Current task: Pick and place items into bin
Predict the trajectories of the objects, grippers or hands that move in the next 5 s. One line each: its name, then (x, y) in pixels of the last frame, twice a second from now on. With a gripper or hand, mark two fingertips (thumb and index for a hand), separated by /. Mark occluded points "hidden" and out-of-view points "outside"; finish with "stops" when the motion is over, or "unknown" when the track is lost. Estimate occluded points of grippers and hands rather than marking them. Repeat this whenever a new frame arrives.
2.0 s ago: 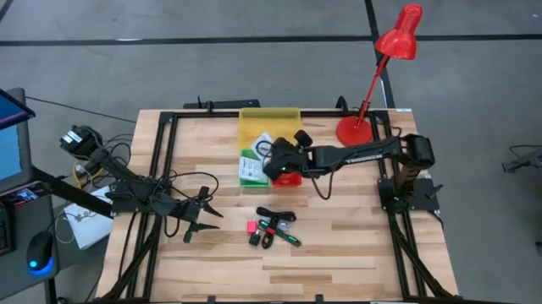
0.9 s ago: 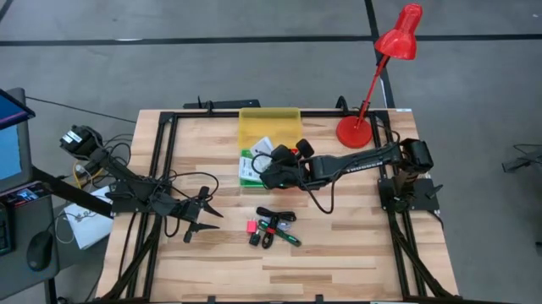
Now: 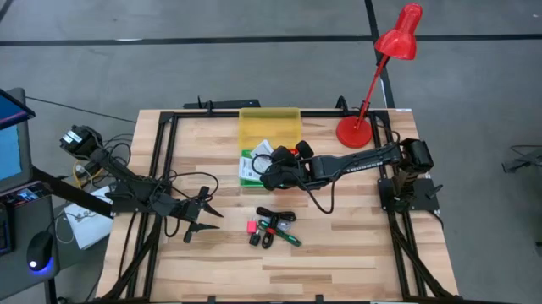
white labelled packet: (263, 155) (262, 155) (262, 155) (262, 155) (260, 155) (257, 155) (257, 158) (255, 160) (253, 162) stops
robot's right gripper: (274, 157)/(275, 156) (272, 156)/(273, 155) (271, 158)/(273, 156) (267, 158)/(269, 156) (267, 156)/(270, 154) (265, 155)/(267, 153) (265, 155)/(268, 152) (264, 156)/(268, 152) (275, 180)/(277, 174) (285, 204)/(286, 199) (286, 213)/(287, 207)

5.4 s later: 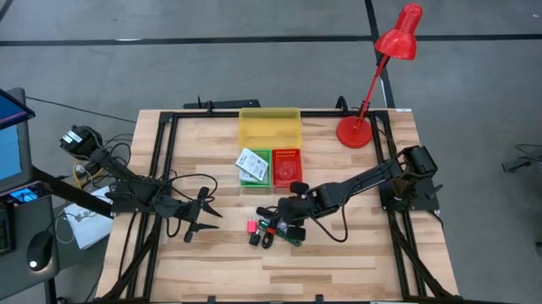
green pen-shaped tool: (280, 233) (280, 233) (280, 233) (280, 233) (280, 233) (273, 234) (270, 233) (268, 231) stops
small pink block: (252, 226) (252, 226) (252, 226) (252, 226) (252, 226) (242, 228) (238, 226) (235, 224) stops
small black adapter: (255, 239) (255, 239) (255, 239) (255, 239) (255, 239) (250, 238) (247, 236) (245, 234) stops
robot's right gripper: (284, 217)/(285, 211) (281, 219)/(280, 213) (280, 223)/(279, 217) (279, 225)/(276, 219) (277, 222)/(274, 217) (271, 225)/(269, 220) (273, 223)/(272, 221) (274, 222)/(273, 222) (269, 170)/(269, 170) (279, 118)/(279, 118) (276, 112)/(275, 110)

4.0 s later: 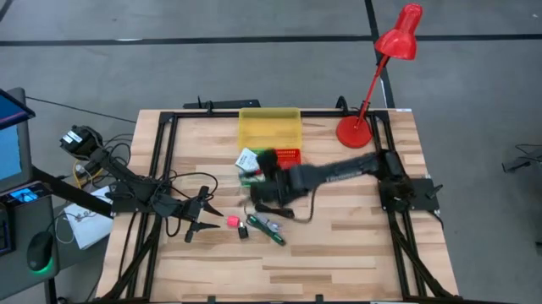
human hand: outside outside outside outside outside outside (456, 57)/(453, 64) (432, 35)/(428, 40) outside outside outside
robot's right gripper: (269, 170)/(269, 170) (279, 118)/(279, 118) (276, 112)/(275, 110) (279, 141)/(279, 139) (276, 193)/(276, 191) (276, 213)/(276, 207) (278, 215)/(278, 206) (281, 216)/(281, 207) (282, 216)/(282, 211) (288, 218)/(288, 217) (281, 192)/(281, 190)

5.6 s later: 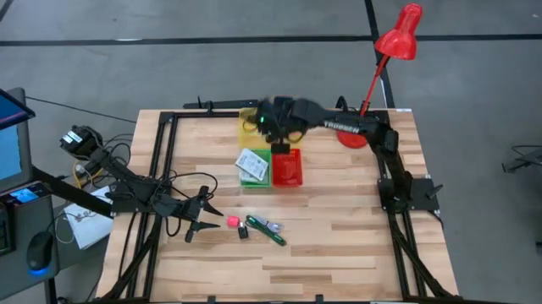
robot's right gripper: (275, 129)/(275, 127) (274, 112)/(274, 109) (272, 116)/(273, 112) (269, 172)/(269, 168) (261, 212)/(261, 207) (267, 216)/(267, 212) (263, 222)/(264, 213) (261, 226)/(262, 217) (265, 222)/(265, 221) (263, 210)/(263, 209) (251, 154)/(251, 154)

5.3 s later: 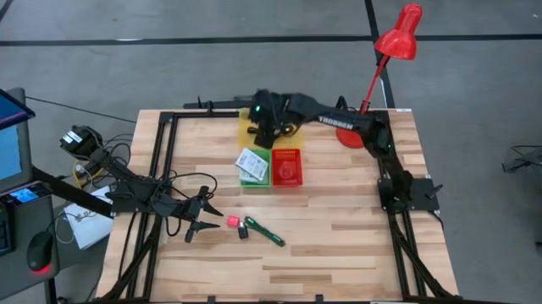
green pen-shaped tool: (264, 231) (264, 231) (264, 231) (264, 231) (264, 231) (264, 231) (264, 231) (264, 231) (265, 228) (265, 201) (263, 150)
robot's left gripper: (223, 216)/(221, 226) (224, 216)/(221, 225) (225, 214)/(222, 224) (240, 214)/(238, 224) (253, 217)/(250, 226) (261, 222)/(256, 230) (264, 224)/(260, 232) (263, 226)/(259, 233) (262, 230)/(262, 230) (264, 209)/(264, 209) (255, 147)/(255, 147)
robot's right gripper: (260, 126)/(260, 125) (260, 114)/(262, 109) (284, 137)/(286, 131) (296, 146)/(296, 141) (309, 137)/(310, 132) (329, 141)/(330, 136) (336, 148)/(337, 143) stops

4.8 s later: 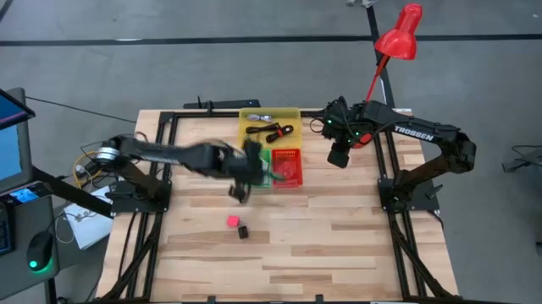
green pen-shaped tool: (264, 171) (261, 136) stops
robot's left gripper: (259, 170)/(259, 170) (256, 127)/(256, 127) (260, 120)/(259, 123) (252, 129)/(251, 136) (236, 168)/(234, 174) (233, 198)/(230, 205) (226, 202)/(224, 210) (228, 212)/(226, 220) (231, 216)/(229, 223) (236, 216)/(232, 225) (237, 212)/(233, 223)
robot's right gripper: (334, 150)/(336, 145) (331, 148)/(333, 144) (331, 148)/(332, 143) (329, 147)/(330, 142) (329, 147)/(330, 142) (328, 147)/(330, 142) (325, 153)/(326, 148) (321, 157)/(323, 152) stops

